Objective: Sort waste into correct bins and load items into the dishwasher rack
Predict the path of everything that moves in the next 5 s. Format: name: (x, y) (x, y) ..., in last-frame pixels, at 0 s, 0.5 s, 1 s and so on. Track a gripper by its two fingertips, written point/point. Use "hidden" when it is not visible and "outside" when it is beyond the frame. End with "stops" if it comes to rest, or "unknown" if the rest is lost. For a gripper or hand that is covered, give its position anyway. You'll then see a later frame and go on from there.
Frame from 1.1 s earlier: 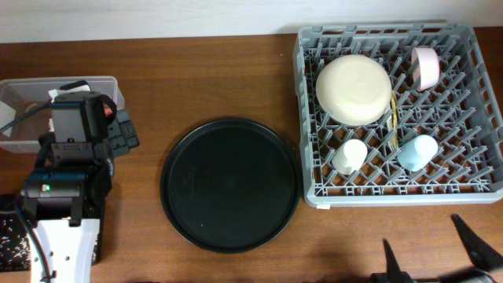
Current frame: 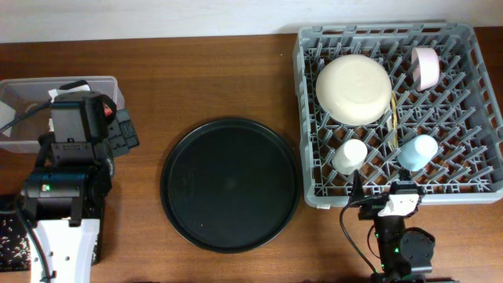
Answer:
robot's left gripper: (66, 140)/(117, 122) (66, 140)/(117, 122) (66, 140)/(117, 122) (20, 200)/(81, 173) (94, 190)/(141, 179) (127, 175)/(168, 171) (123, 183)/(165, 179) (126, 181)/(169, 180) stops

